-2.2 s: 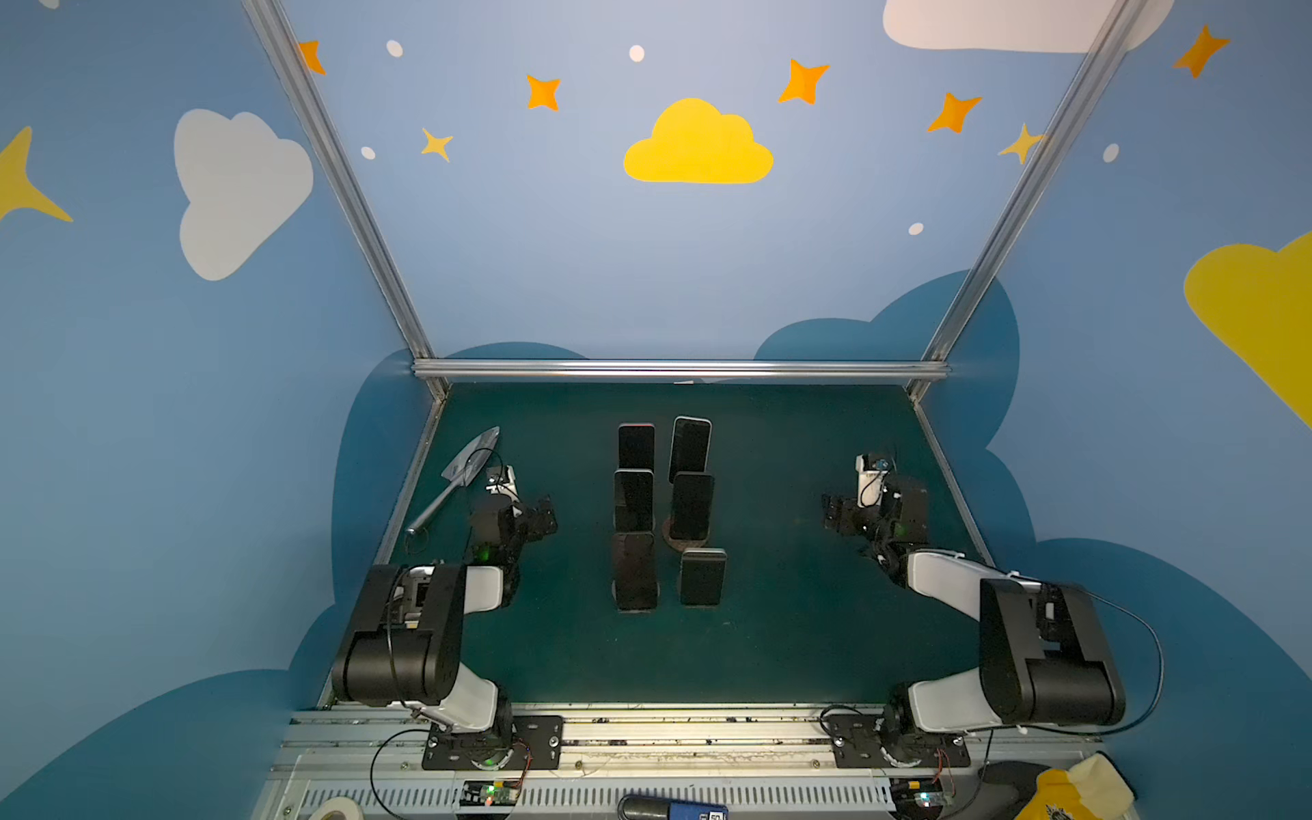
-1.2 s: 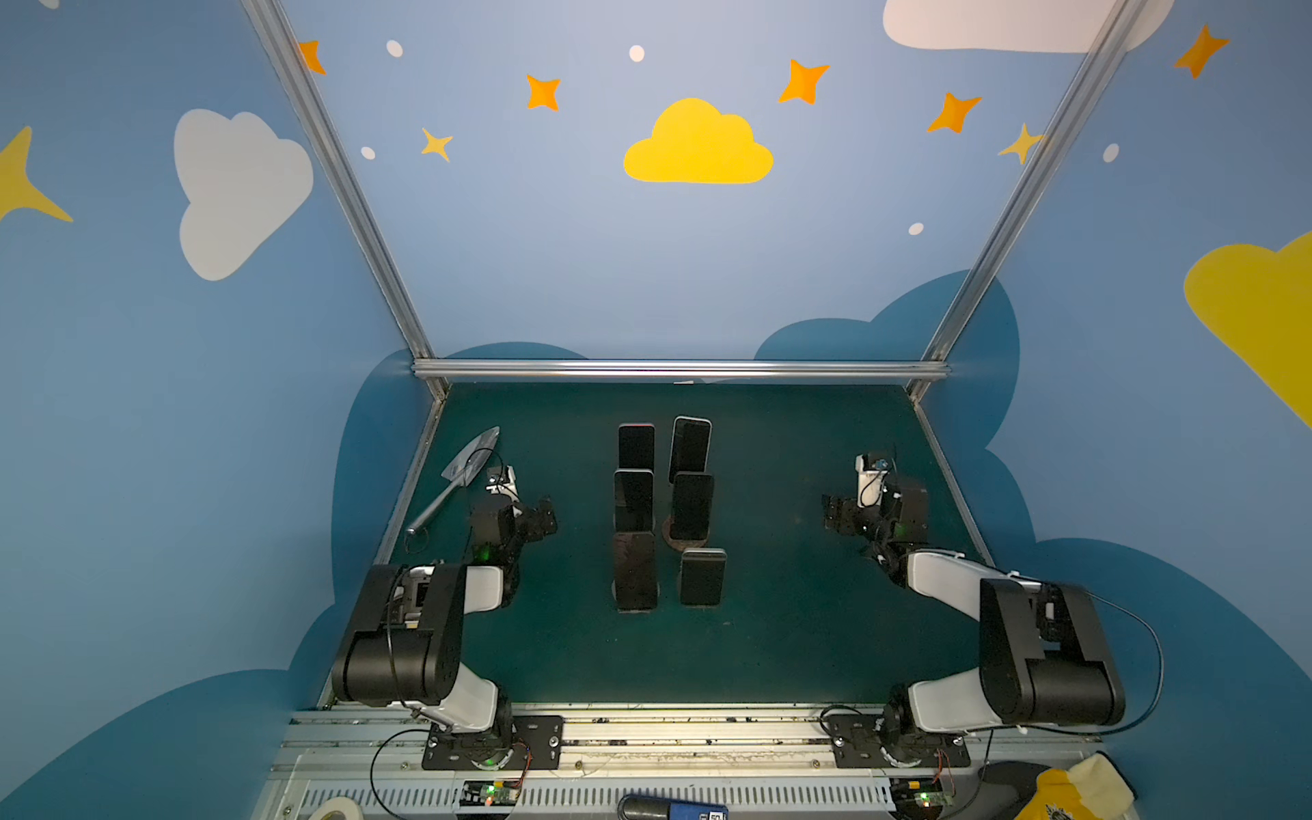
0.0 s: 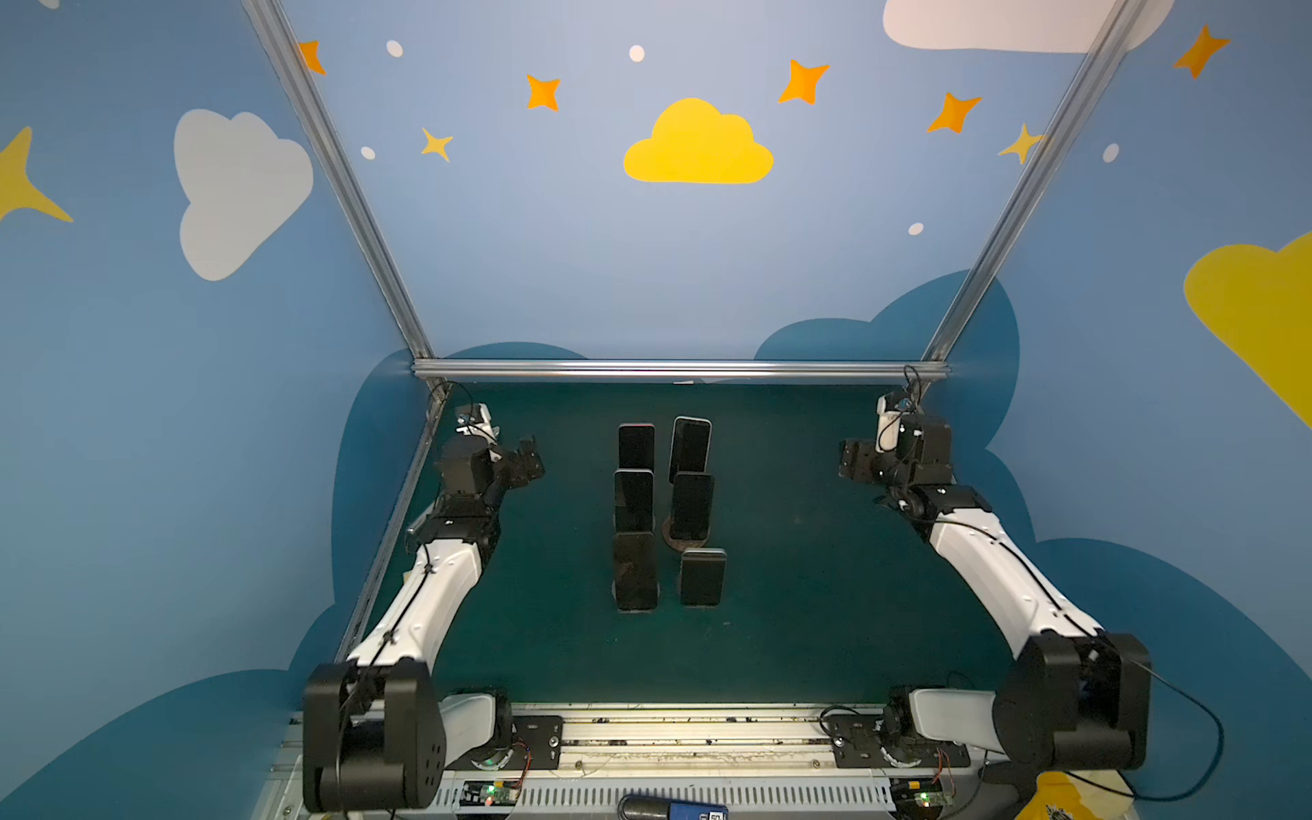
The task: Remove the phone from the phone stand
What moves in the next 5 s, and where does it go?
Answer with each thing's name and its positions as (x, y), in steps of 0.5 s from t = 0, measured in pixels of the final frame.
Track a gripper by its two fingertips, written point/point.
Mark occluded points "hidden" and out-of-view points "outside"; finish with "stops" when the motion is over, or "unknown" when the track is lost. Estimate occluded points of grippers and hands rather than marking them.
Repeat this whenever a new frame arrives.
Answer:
left gripper: (541, 471)/(533, 445) (502, 474)/(488, 445) (521, 478)/(504, 447) (554, 478)/(537, 449) (572, 482)/(558, 453) (579, 483)/(566, 455) (583, 484)/(572, 455) (584, 484)/(575, 455) stops
right gripper: (840, 474)/(843, 443) (871, 496)/(884, 469) (830, 551)/(830, 517) (769, 590)/(763, 551) (709, 601)/(707, 568) (693, 590)/(716, 568) (684, 581)/(724, 568) (680, 573)/(730, 568) stops

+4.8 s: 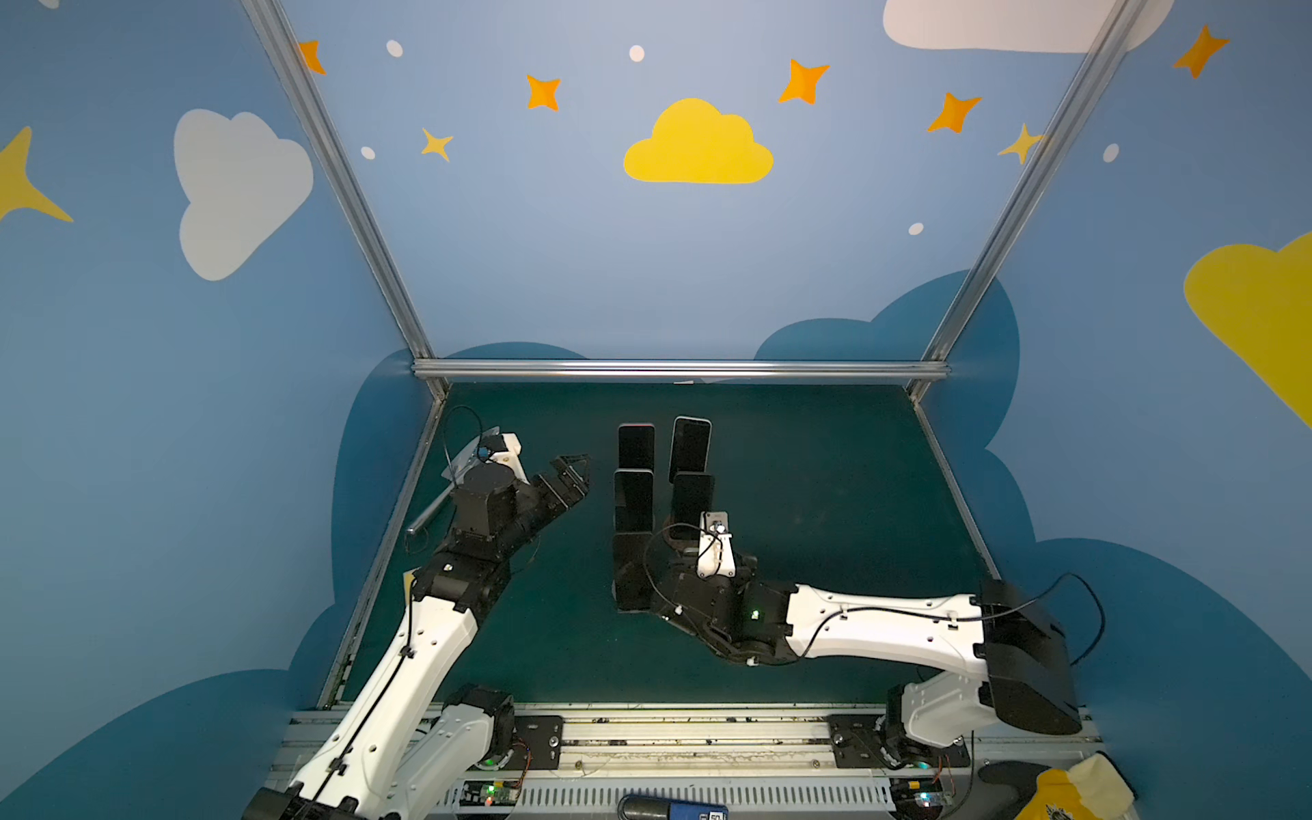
black smartphone: (701, 576) (701, 576) (701, 575) (702, 571) (708, 568) (724, 566) (755, 558) (789, 537) (794, 524) (793, 513) (790, 504)
right gripper: (674, 570)/(728, 568) (679, 570)/(726, 568) (681, 569)/(724, 567) (681, 565)/(725, 565) (687, 562)/(730, 562) (701, 561)/(746, 561) (732, 554)/(777, 554) (768, 533)/(809, 531) (775, 517)/(815, 515) (775, 503)/(813, 501) (773, 495)/(811, 492)

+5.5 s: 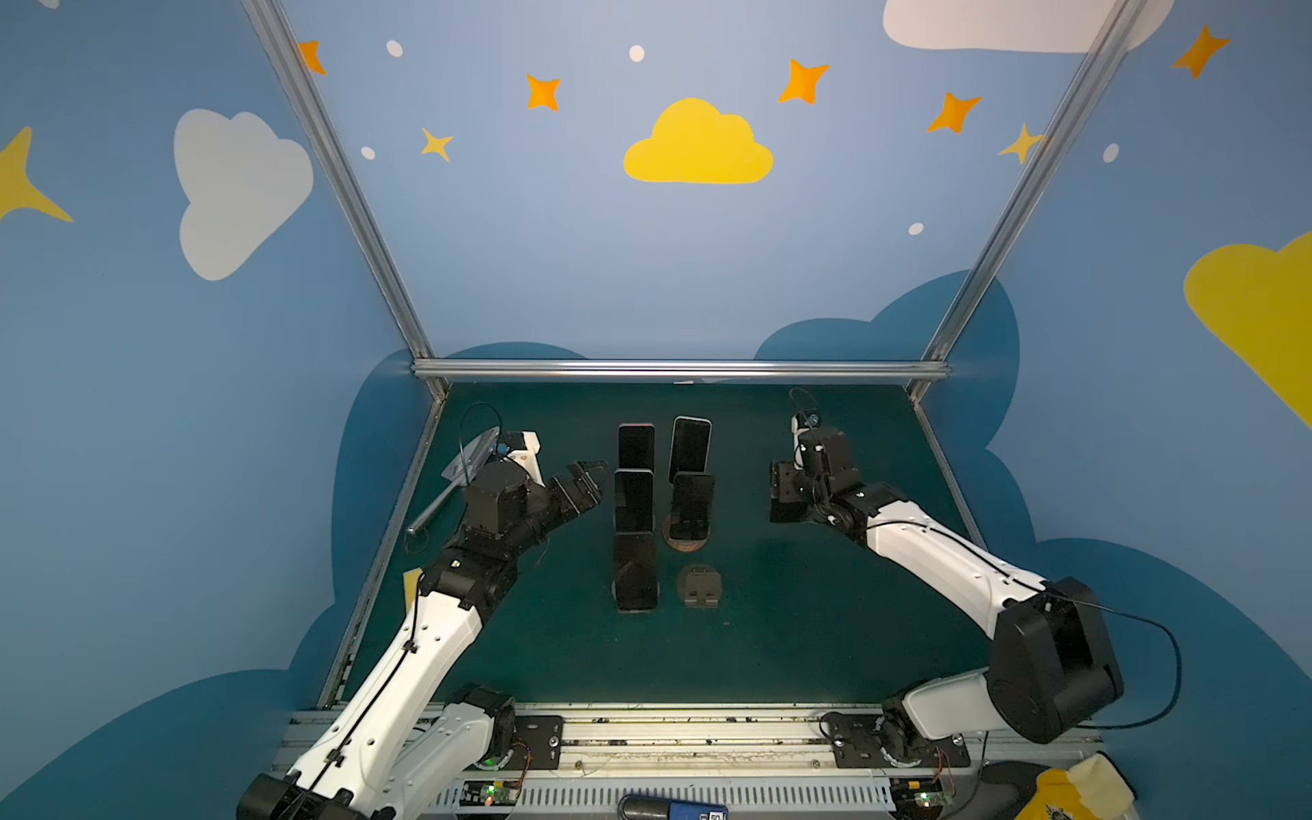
right gripper: (771, 486)/(808, 484) (774, 481)/(810, 481) (773, 481)/(808, 481) (767, 476)/(802, 476) (765, 475)/(800, 475) (765, 479)/(800, 479) (762, 482)/(798, 482) (760, 484)/(798, 484) (758, 483)/(801, 483) (758, 473)/(803, 474) (770, 459)/(804, 458)

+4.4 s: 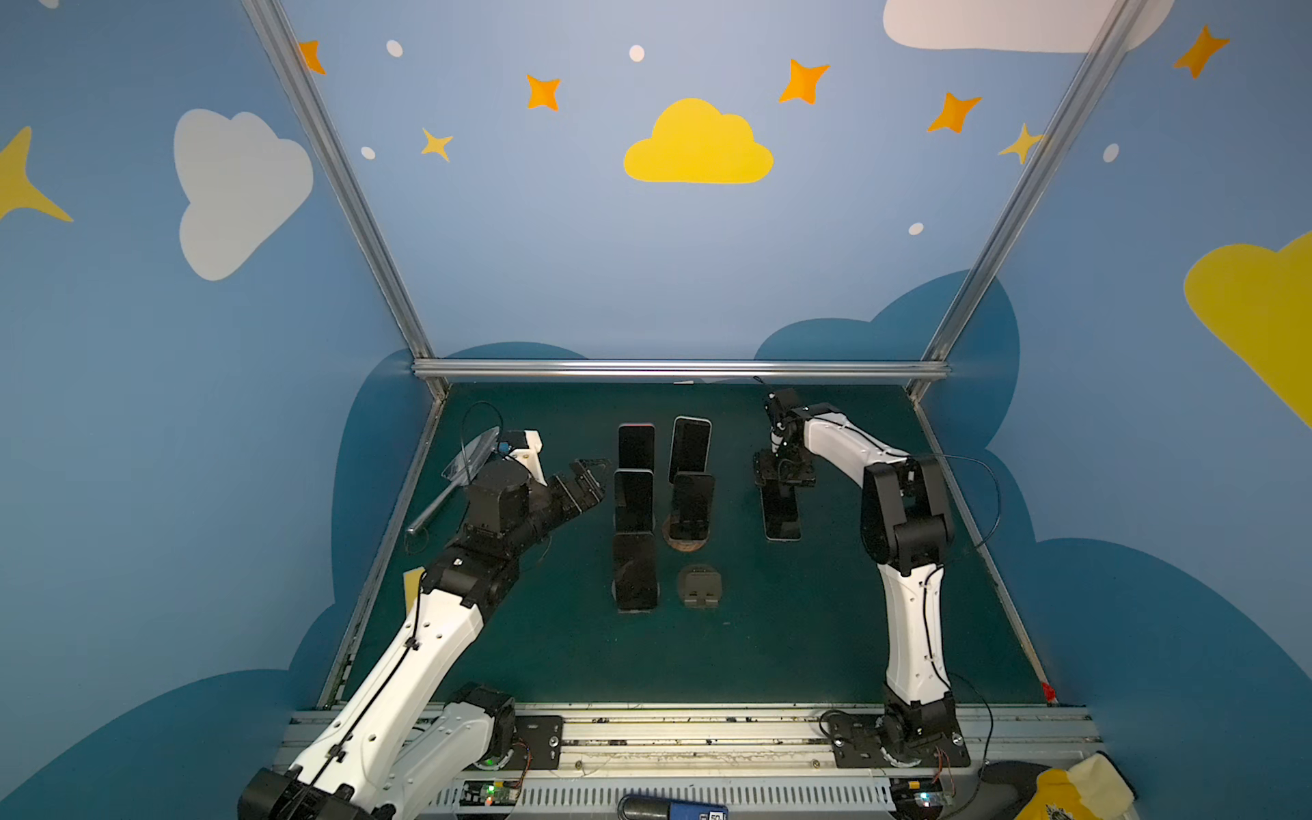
left gripper: (603, 494)/(603, 463) (603, 494)/(603, 463) (611, 548)/(673, 537) (641, 585)/(731, 589) (681, 582)/(749, 590) (679, 580)/(740, 586) (683, 582)/(736, 588) (686, 582)/(729, 588) (689, 581)/(721, 587) (691, 580)/(713, 586) (691, 594)/(713, 601)
right gripper: (756, 482)/(804, 482) (762, 449)/(802, 453) (799, 503)/(811, 482) (824, 533)/(820, 497) (826, 525)/(824, 488) (823, 525)/(821, 488) (815, 522)/(813, 485) stops

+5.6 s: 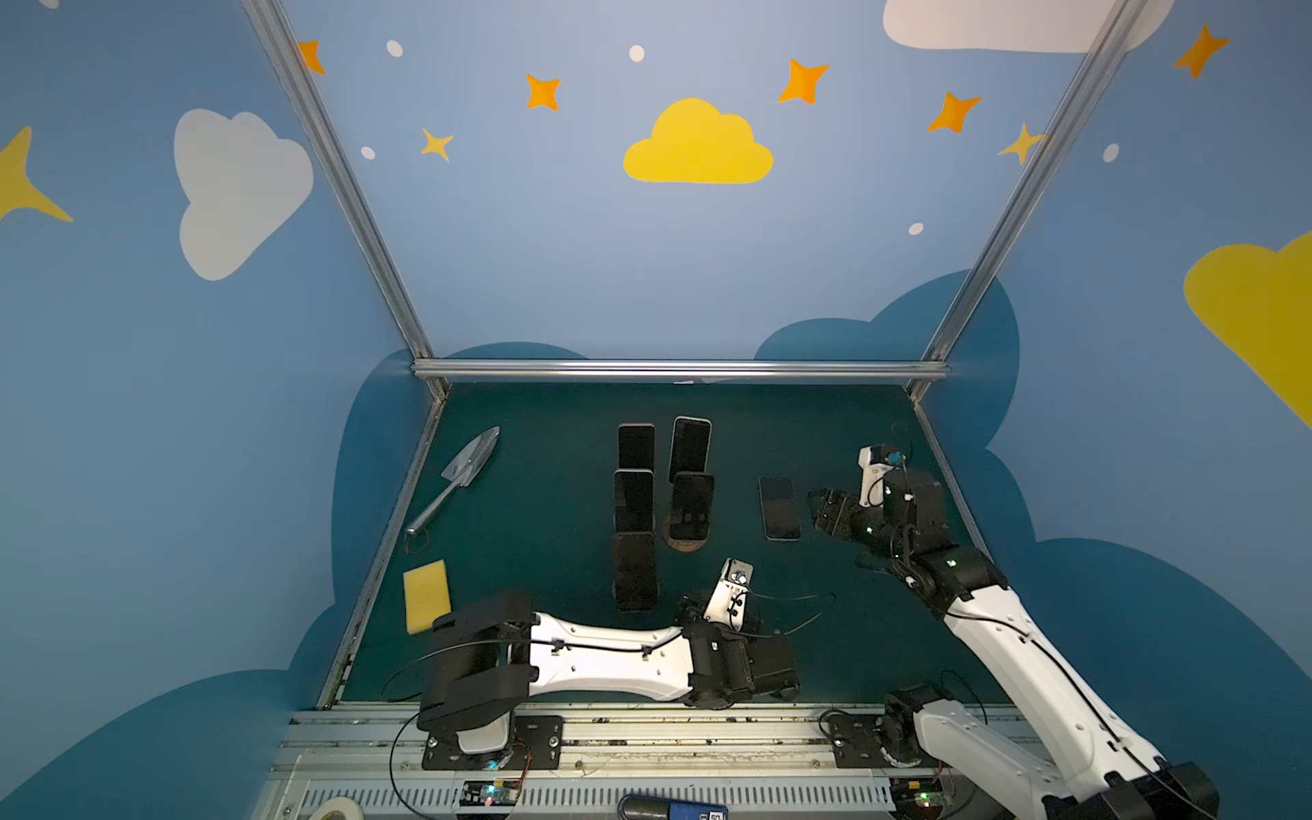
dark round phone stand: (703, 621) (703, 619) (703, 617) (701, 613) (691, 600) (681, 588) (614, 508) (565, 452) stops
left gripper: (691, 611)/(713, 619) (692, 610)/(714, 618) (692, 609)/(715, 616) (691, 607)/(713, 613) (679, 597)/(703, 604) (668, 586)/(693, 594) (602, 509)/(625, 512) (555, 451)/(577, 451) (558, 442)/(580, 442) (558, 440)/(587, 440) (565, 435)/(589, 428)

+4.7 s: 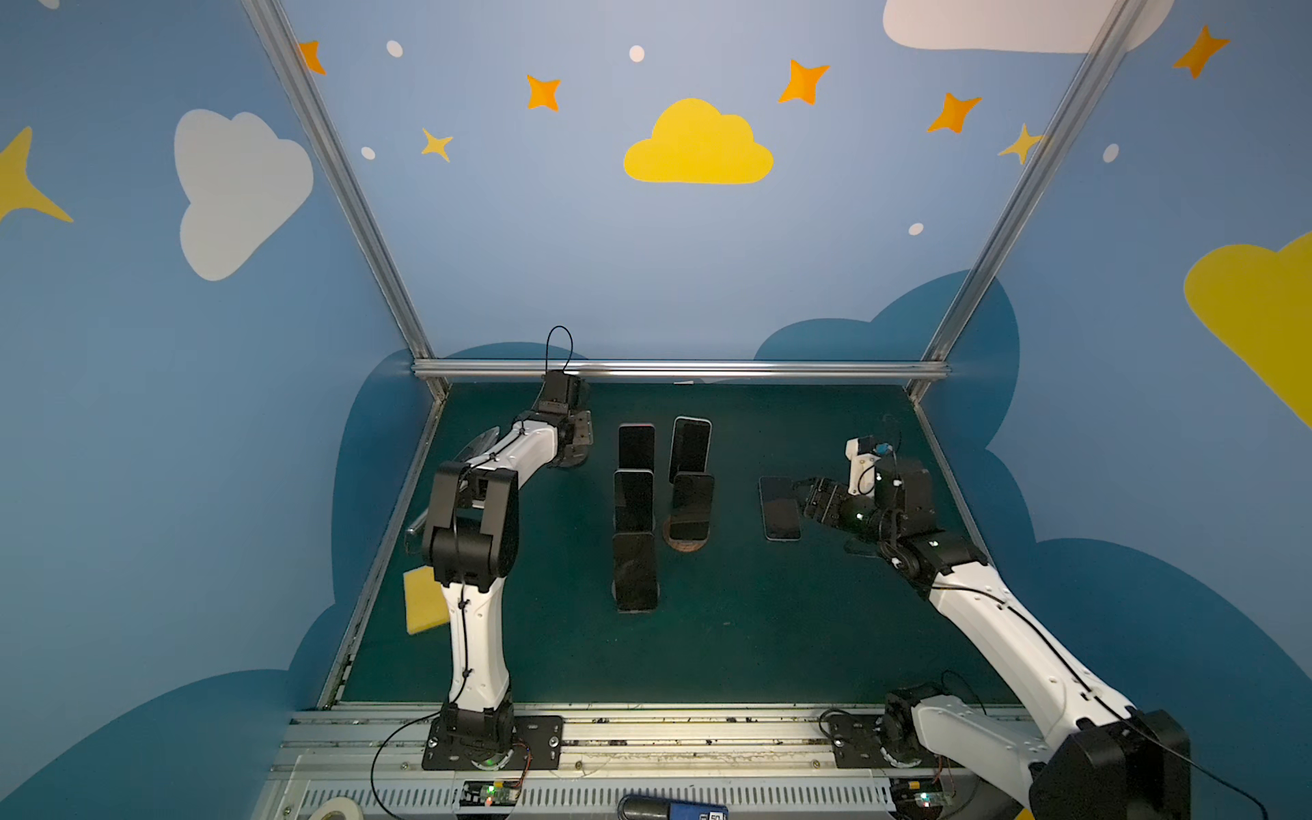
left gripper: (558, 441)/(590, 441) (569, 430)/(583, 416) (572, 425)/(559, 388) (567, 446)/(546, 409) (553, 450)/(531, 412) (539, 454)/(516, 415) stops
right gripper: (802, 512)/(797, 482) (816, 516)/(813, 481) (808, 555)/(798, 517) (763, 594)/(752, 553) (691, 591)/(708, 564) (619, 588)/(663, 574) (592, 579)/(650, 573) (597, 570)/(656, 567) stops

